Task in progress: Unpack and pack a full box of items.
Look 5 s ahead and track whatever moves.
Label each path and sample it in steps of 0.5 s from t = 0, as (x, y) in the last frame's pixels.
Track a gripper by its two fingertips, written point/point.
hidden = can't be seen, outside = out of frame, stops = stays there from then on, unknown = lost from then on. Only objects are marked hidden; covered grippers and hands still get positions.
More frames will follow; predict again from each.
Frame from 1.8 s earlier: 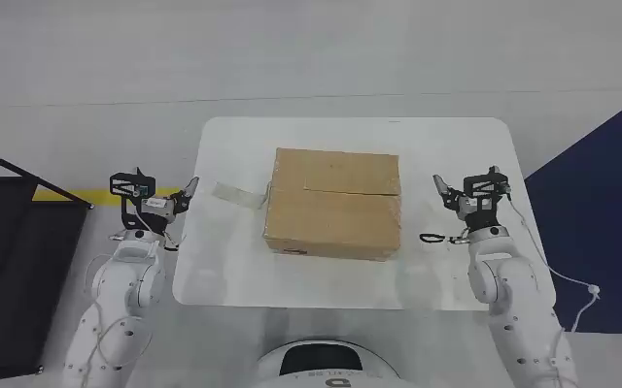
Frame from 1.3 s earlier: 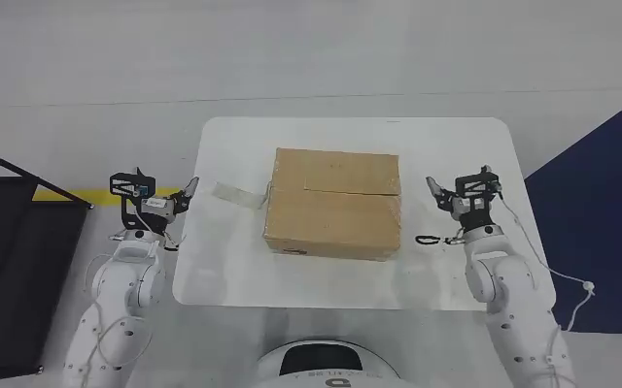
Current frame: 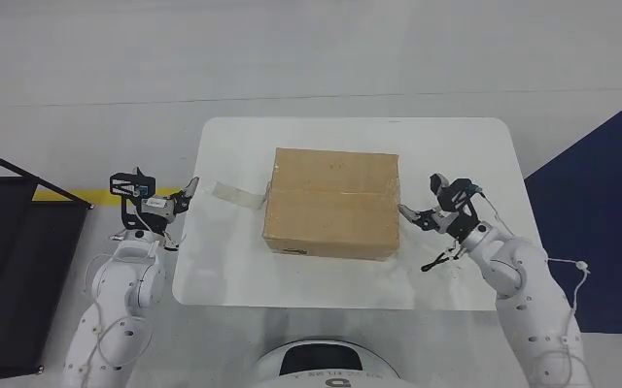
robot's right gripper: (394, 211)/(433, 176) (390, 220)/(421, 180) (379, 242)/(394, 191) (389, 265)/(396, 207) (416, 212)/(454, 177) (401, 201)/(441, 171) (389, 200)/(427, 167) (383, 190)/(419, 157) (397, 144)/(443, 140) (397, 141)/(443, 133) (395, 149)/(440, 138)

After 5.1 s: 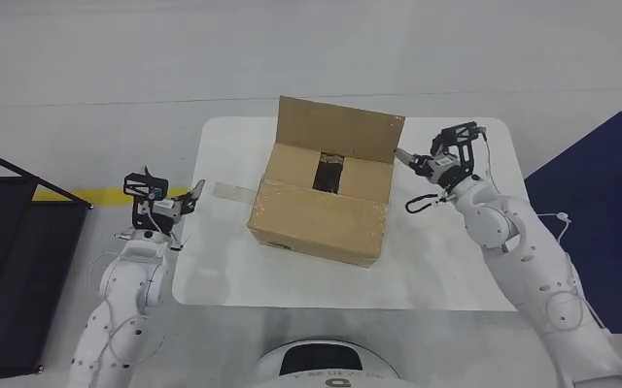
cardboard box: (322, 204) (322, 204) (325, 204) (336, 204) (335, 204) (332, 206) (328, 207) stops
robot's left gripper: (142, 170)/(206, 183) (185, 175)/(237, 203) (222, 189)/(262, 226) (234, 189)/(274, 229) (198, 178)/(246, 208) (197, 178)/(246, 208) (197, 178)/(246, 208) (215, 175)/(261, 209) (230, 179)/(270, 219) (239, 201)/(267, 253) (227, 195)/(256, 245)
robot's right gripper: (392, 152)/(436, 139) (379, 151)/(423, 142) (403, 145)/(446, 136) (399, 185)/(435, 162) (392, 217)/(401, 183) (384, 244)/(372, 205) (422, 221)/(414, 186) (413, 213)/(423, 181) (418, 214)/(426, 182) (429, 208)/(436, 179) (421, 202)/(433, 176)

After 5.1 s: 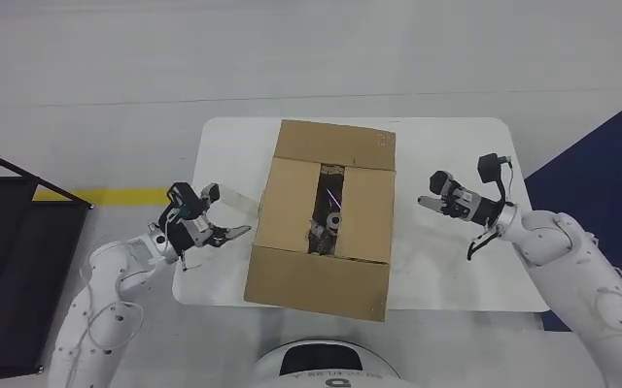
cardboard box: (326, 211) (336, 212) (346, 212) (364, 210) stops
grey metal cylinder: (334, 223) (342, 224) (350, 224) (367, 222) stops
clear plastic bottle: (309, 230) (317, 233) (326, 236) (343, 233) stops
metal rod with black clamp: (352, 220) (359, 219) (366, 218) (381, 216) (381, 216) (381, 216) hidden hidden hidden hidden (379, 215)
robot's left gripper: (216, 185)/(251, 230) (228, 187)/(264, 227) (252, 178)/(289, 217) (268, 170)/(305, 208) (220, 174)/(265, 206) (201, 173)/(248, 201) (171, 183)/(220, 205) (175, 182)/(224, 207) (168, 178)/(220, 204) (162, 177)/(216, 201) (157, 161)/(216, 186)
robot's right gripper: (418, 202)/(431, 177) (410, 202)/(429, 178) (426, 202)/(443, 175) (427, 202)/(445, 174) (398, 202)/(407, 176) (359, 212)/(373, 194) (330, 218)/(350, 209) (353, 205)/(333, 211) (275, 213)/(279, 210) (259, 211)/(269, 205) (375, 183)/(370, 169)

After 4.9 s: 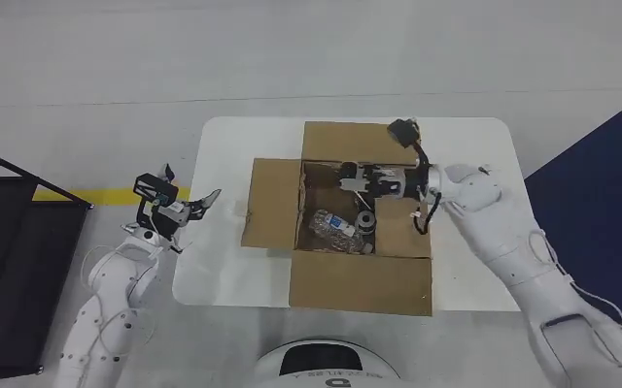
cardboard box: (362, 210) (362, 210) (362, 210) (362, 210) (362, 210) (362, 211) (374, 218) stops
clear plastic bottle: (340, 233) (340, 233) (340, 233) (340, 233) (340, 233) (341, 235) (354, 243) stops
robot's left gripper: (165, 166)/(222, 193) (211, 152)/(263, 193) (304, 176)/(329, 229) (349, 182)/(368, 236) (375, 161)/(401, 219) (358, 164)/(373, 213) (392, 160)/(415, 214) (407, 147)/(435, 202) (414, 148)/(439, 203) (390, 134)/(424, 183) (411, 124)/(444, 177)
robot's right gripper: (341, 187)/(337, 175) (463, 191)/(450, 176) (452, 182)/(441, 182) (439, 178)/(430, 183) (457, 172)/(438, 182) (461, 168)/(442, 181) (457, 170)/(438, 184) (519, 159)/(476, 178) (572, 160)/(515, 174) (566, 160)/(516, 173) (614, 158)/(549, 171)

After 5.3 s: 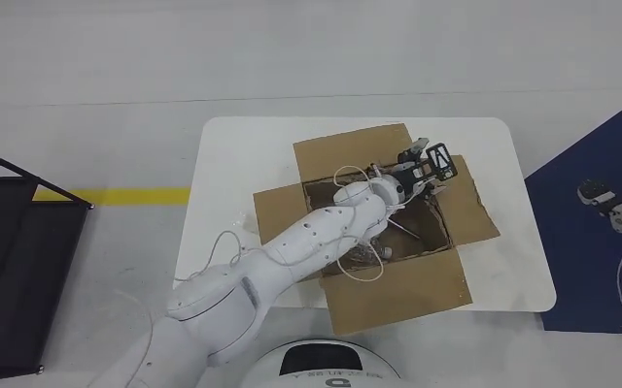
cardboard box: (377, 219) (377, 219) (377, 219) (377, 219) (377, 219) (377, 219) (375, 216) (364, 201) stops
grey metal cylinder: (371, 227) (371, 227) (371, 227) (371, 227) (371, 227) (371, 227) (370, 225) (363, 213) stops
clear plastic bottle: (357, 245) (357, 245) (357, 245) (357, 245) (357, 245) (357, 245) (354, 242) (340, 224) stops
robot's left gripper: (417, 137)/(443, 190) (384, 103)/(433, 144) (236, 153)/(312, 172) (184, 187)/(249, 189) (192, 190)/(249, 194) stops
robot's right gripper: outside/(585, 181) (577, 149)/(523, 166) (502, 153)/(469, 167) (464, 157)/(448, 171) (375, 179)/(399, 186) (335, 196)/(366, 196) (332, 168)/(332, 168) (334, 163)/(337, 164) (339, 201)/(363, 200) (347, 201)/(385, 199) (343, 206)/(378, 204)

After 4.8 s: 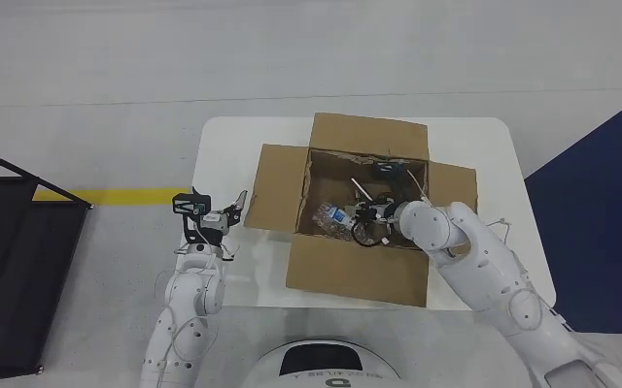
grey metal cylinder: (363, 213) (361, 211) (368, 200) (421, 188) (455, 206) (489, 223) (511, 235) stops
robot's right gripper: (342, 209)/(384, 206) (344, 206)/(372, 206) (353, 192)/(365, 192) (427, 180)/(428, 179) (506, 178)/(504, 181) (517, 216)/(518, 226) (523, 222)/(526, 233) (520, 224)/(525, 234) (518, 219)/(525, 238) (548, 191)/(550, 220) (488, 175)/(501, 187)

